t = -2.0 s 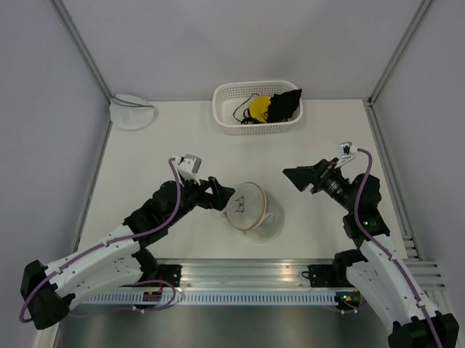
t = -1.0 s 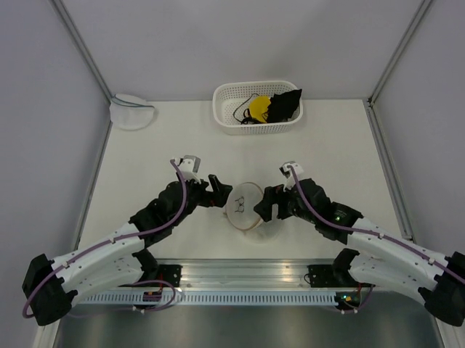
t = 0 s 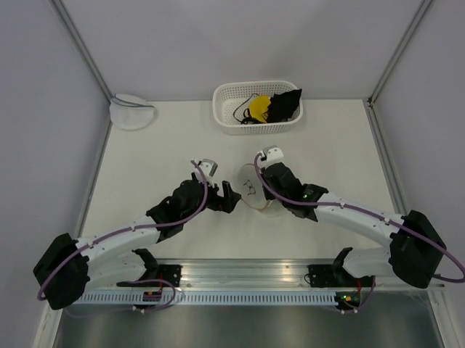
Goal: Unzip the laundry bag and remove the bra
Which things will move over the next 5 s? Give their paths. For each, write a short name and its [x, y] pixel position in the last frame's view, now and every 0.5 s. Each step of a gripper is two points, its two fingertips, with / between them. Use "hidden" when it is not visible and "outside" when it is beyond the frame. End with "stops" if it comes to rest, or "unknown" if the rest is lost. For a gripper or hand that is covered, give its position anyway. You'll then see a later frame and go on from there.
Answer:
white mesh laundry bag: [260, 189] [264, 186] [258, 189] [254, 192] [249, 188] [237, 179] [232, 172] [236, 174] [238, 176] [234, 177] [233, 180]
robot's left gripper: [220, 188]/[240, 195] [225, 182]/[243, 193] [231, 181]/[241, 197] [230, 185]/[239, 198] [241, 193]/[241, 193] [231, 178]/[231, 178] [230, 168]/[230, 168] [235, 171]/[235, 171] [236, 173]/[236, 173] [229, 174]/[229, 174] [225, 180]/[225, 180]
robot's right gripper: [266, 183]/[266, 183] [271, 179]/[271, 179] [266, 184]/[266, 184] [265, 187]/[265, 187] [268, 180]/[269, 179] [278, 168]/[294, 163] [248, 192]/[258, 188] [238, 193]/[246, 189] [244, 192]/[244, 192] [257, 190]/[257, 190] [256, 193]/[256, 193]

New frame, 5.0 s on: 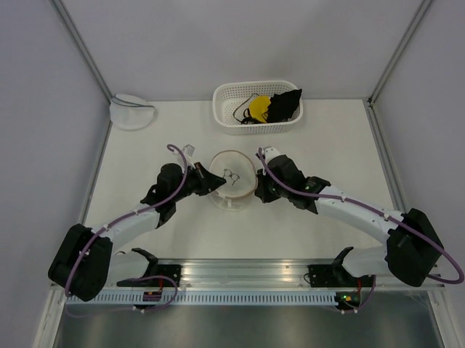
white mesh laundry bag: [233, 180] [242, 179] [250, 178] [251, 177] [241, 180] [238, 180] [239, 182] [241, 183] [250, 176] [244, 174] [241, 179]
robot's left gripper: [225, 180]/[225, 180] [235, 179]/[235, 179] [242, 181]/[242, 181] [236, 176]/[242, 177] [207, 174]/[225, 170] [221, 190]/[236, 183] [231, 186]/[231, 186] [231, 183]/[231, 183] [241, 180]/[241, 180] [222, 168]/[242, 166] [216, 192]/[234, 184]
robot's right gripper: [256, 193]/[256, 193] [271, 185]/[271, 185] [283, 179]/[283, 179] [280, 182]/[280, 182] [255, 203]/[255, 203] [234, 204]/[234, 204] [234, 203]/[234, 203] [252, 206]/[252, 206] [276, 183]/[276, 183] [267, 188]/[267, 188] [236, 205]/[236, 205]

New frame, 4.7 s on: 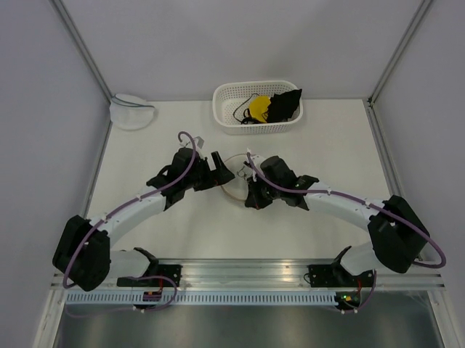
white mesh laundry bag: [242, 178] [240, 181] [242, 182] [245, 177] [249, 168] [252, 167] [250, 167] [249, 167] [251, 167] [253, 169] [256, 171]
robot's left gripper: [214, 182]/[233, 176] [224, 193]/[234, 188] [231, 190]/[231, 190] [233, 181]/[233, 181] [243, 173]/[243, 173] [236, 179]/[243, 178] [226, 178]/[233, 177] [215, 167]/[220, 165] [231, 165]/[236, 163] [245, 175]/[247, 174] [249, 172]/[249, 172]
robot's right gripper: [247, 204]/[247, 204] [234, 204]/[234, 204] [240, 207]/[240, 207] [270, 193]/[270, 193] [283, 169]/[283, 169] [277, 171]/[287, 169] [267, 169]/[283, 166] [263, 165]/[265, 165] [266, 165]/[267, 165] [266, 168]/[268, 167] [255, 165]/[263, 163]

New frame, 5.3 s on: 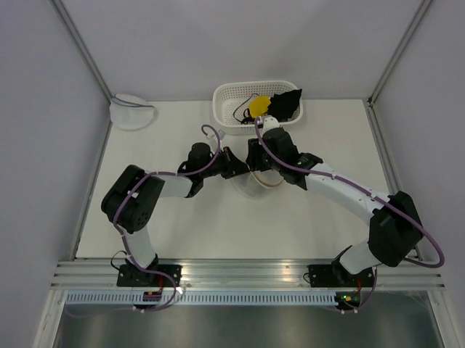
white mesh laundry bag: [257, 173] [261, 172] [268, 171] [272, 170] [270, 167] [277, 147] [269, 148] [266, 156] [262, 172] [257, 183] [250, 184]
black bra: hidden hidden [270, 166] [270, 166] [272, 160] [277, 144] [267, 147] [259, 154] [250, 166] [244, 180] [241, 183]
robot's left gripper: [252, 169]/[252, 169] [251, 173]/[251, 173] [249, 179]/[249, 179] [245, 178]/[251, 176] [257, 155]/[272, 155] [248, 165]/[265, 165] [242, 146]/[262, 147] [244, 150]/[244, 150] [239, 161]/[239, 161] [234, 183]/[234, 183] [232, 189]/[232, 189]
robot's right gripper: [247, 161]/[258, 158] [266, 164]/[279, 162] [292, 152]/[305, 152] [307, 154]/[318, 155] [304, 160]/[307, 160] [298, 157]/[298, 157] [291, 162]/[291, 162] [297, 163]/[297, 163] [304, 155]/[325, 157] [262, 179]/[276, 177] [244, 182]/[256, 181]

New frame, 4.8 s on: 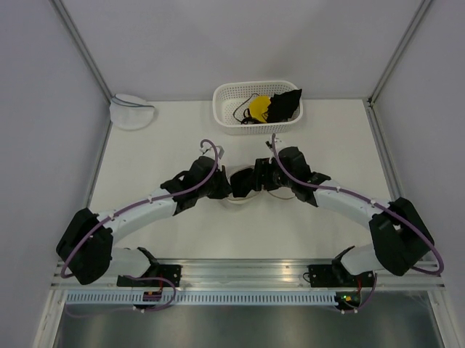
white mesh laundry bag: [251, 184] [249, 185] [246, 186] [244, 188] [251, 188] [259, 188] [263, 190] stops
black bra: [241, 183] [240, 184] [239, 185] [238, 186] [243, 180] [250, 170] [254, 154] [252, 114] [250, 74] [244, 86] [242, 99]
robot's left gripper: [232, 189]/[232, 189] [233, 192]/[233, 192] [234, 194]/[234, 194] [235, 195]/[235, 195] [232, 194]/[232, 194] [232, 195]/[232, 195] [235, 196]/[235, 196] [236, 197]/[236, 197] stops
robot's right gripper: [246, 183]/[258, 181] [236, 179]/[248, 177] [232, 183]/[242, 181] [234, 185]/[234, 185] [248, 174]/[248, 174] [262, 160]/[262, 160] [262, 139]/[262, 139] [263, 93]/[263, 93] [259, 52]/[259, 52] [253, 82]/[261, 82] [280, 93]/[303, 97]

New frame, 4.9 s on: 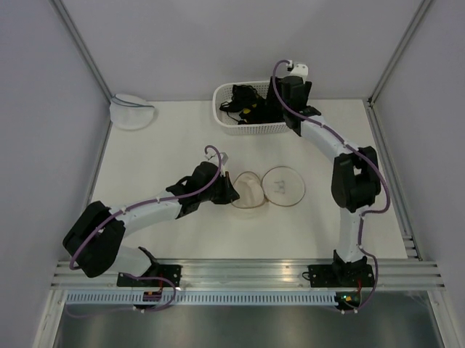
white mesh laundry bag: [263, 190] [263, 190] [263, 190] [263, 190] [261, 190] [268, 183] [259, 190] [249, 199] [246, 201] stops
robot's left gripper: [239, 196]/[239, 196] [241, 194]/[241, 194] [242, 193]/[242, 193] [242, 193]/[242, 193] [242, 192]/[242, 192] [245, 186]/[249, 186] [228, 182]/[247, 178] [215, 187]/[233, 180] [216, 187]/[234, 180] [235, 179]/[255, 175] [226, 193]/[244, 193]
robot's right gripper: [273, 94]/[295, 97] [301, 162]/[323, 169] [291, 180]/[308, 189] [295, 190]/[308, 199] [295, 192]/[295, 192] [307, 167]/[307, 167] [281, 167]/[281, 167] [249, 197]/[249, 197] [240, 215]/[248, 195] [256, 185]/[276, 171] [267, 179]/[290, 171]

